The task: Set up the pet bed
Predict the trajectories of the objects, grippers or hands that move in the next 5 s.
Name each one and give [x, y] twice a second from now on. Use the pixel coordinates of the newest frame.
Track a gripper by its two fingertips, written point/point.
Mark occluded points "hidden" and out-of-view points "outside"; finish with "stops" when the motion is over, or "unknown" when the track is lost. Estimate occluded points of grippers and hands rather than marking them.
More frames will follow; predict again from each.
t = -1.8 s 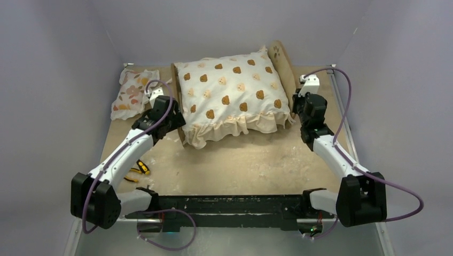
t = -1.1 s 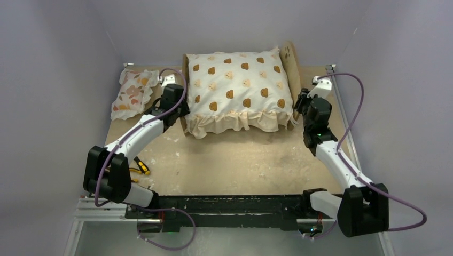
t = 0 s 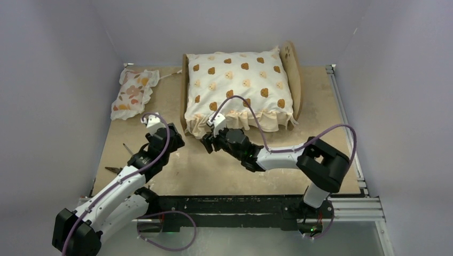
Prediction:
robot's left gripper: [167, 141]/[180, 135] [169, 140]/[181, 135] [174, 139]/[186, 134] [182, 131]/[194, 127] [187, 125]/[198, 119] [190, 124]/[199, 119] [191, 128]/[199, 124] [186, 113]/[188, 112] [166, 90]/[174, 87] [190, 125]/[199, 124] [199, 128]/[203, 127]
robot's right gripper: [200, 138]/[210, 129] [197, 134]/[202, 130] [203, 125]/[203, 125] [210, 103]/[210, 103] [210, 103]/[210, 103] [211, 103]/[211, 103] [214, 102]/[214, 102] [219, 102]/[219, 102] stops

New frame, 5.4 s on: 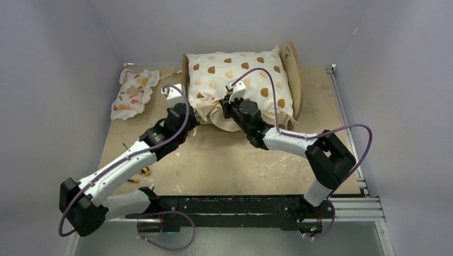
robot's left gripper: [193, 112]/[194, 112] [170, 105]/[182, 104] [180, 133]/[192, 131] [182, 139]/[192, 136] [186, 136]/[187, 135] [179, 123]/[180, 123] [179, 139]/[189, 136] [183, 136]/[190, 133] [184, 127]/[184, 127] [182, 96]/[183, 96] [181, 98]/[182, 98]

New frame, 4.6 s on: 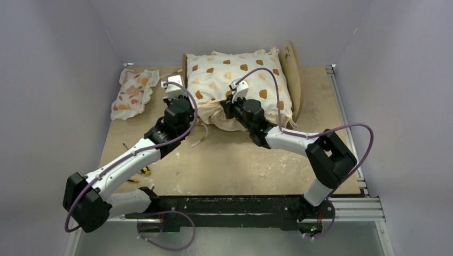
bear-print ruffled cushion: [239, 89] [239, 89] [239, 89] [238, 90] [237, 90] [242, 89] [251, 87] stops
wooden pet bed frame: [242, 92] [242, 92] [242, 92] [241, 92] [240, 92] [245, 91] [254, 89] stops
robot's left gripper: [183, 95]/[184, 95] [181, 99]/[182, 99] [184, 110]/[192, 108] [176, 119]/[187, 116] [166, 113]/[177, 108] [183, 109]/[186, 108] [192, 112]/[200, 111] [192, 138]/[203, 137] [194, 133]/[206, 130] [193, 132]/[204, 127] [193, 135]/[201, 130]
robot's right gripper: [221, 101]/[221, 101] [220, 101]/[220, 101] [219, 102]/[219, 102] [216, 100]/[216, 100] [211, 102]/[211, 102] [219, 101]/[219, 101] [226, 101]/[226, 101] [225, 101]/[225, 101] [222, 103]/[222, 103] stops

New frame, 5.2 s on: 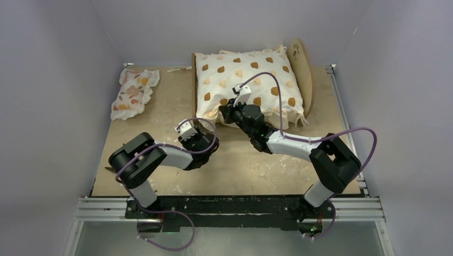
robot's left gripper: [190, 137]/[198, 132] [183, 141]/[190, 137] [190, 137]/[201, 133] [196, 135]/[197, 134] [187, 149]/[188, 148] [184, 159]/[185, 158] [184, 158]/[185, 158] [185, 159]/[186, 158] [187, 160]/[187, 159] [187, 161]/[188, 161] [192, 162]/[192, 162]
robot's right gripper: [220, 106]/[220, 106] [219, 107]/[219, 107] [219, 107]/[219, 107] [218, 107]/[218, 107] [212, 102]/[212, 102] [205, 103]/[210, 100] [198, 144]/[207, 137] [193, 151]/[203, 146] [207, 161]/[207, 161] [193, 160]/[193, 160] [193, 138]/[193, 138]

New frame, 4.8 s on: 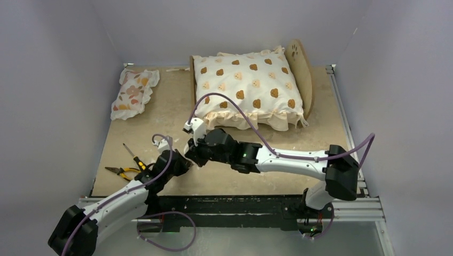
robot's left gripper: [190, 162]/[191, 162] [190, 162]/[191, 162] [194, 163]/[195, 163] [198, 163]/[198, 163] [195, 165]/[196, 164] [195, 155]/[196, 155] [198, 154]/[199, 153] [199, 153]/[200, 153] [197, 153]/[200, 152] [188, 140]/[198, 139] [186, 138]/[196, 142]
robot's right gripper: [186, 153]/[186, 153] [202, 112]/[202, 112] [191, 116]/[191, 116] [181, 144]/[181, 144] [183, 143]/[190, 138] [204, 154]/[210, 148] [202, 159]/[211, 148] [198, 163]/[204, 151] [202, 155]/[202, 155] [202, 150]/[202, 150] [207, 141]/[207, 141]

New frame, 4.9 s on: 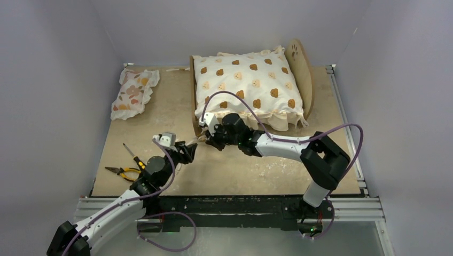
robot's left gripper: [186, 141]/[196, 143] [194, 138]/[203, 144] [199, 138]/[204, 143] [198, 139]/[199, 140] [190, 146]/[191, 146] [192, 141]/[192, 141] [194, 140]/[195, 140] [196, 135]/[197, 135] [200, 140]/[201, 140] [204, 140]/[205, 140] [205, 140]/[206, 140]
robot's right gripper: [206, 142]/[206, 142] [206, 141]/[206, 141] [207, 143]/[207, 143] [204, 141]/[204, 139] [207, 138]/[212, 134] [200, 137]/[206, 134] [201, 130]/[202, 130] [203, 131]/[203, 131] [202, 132]/[203, 131] [209, 133]/[218, 131] [211, 133]/[219, 134]

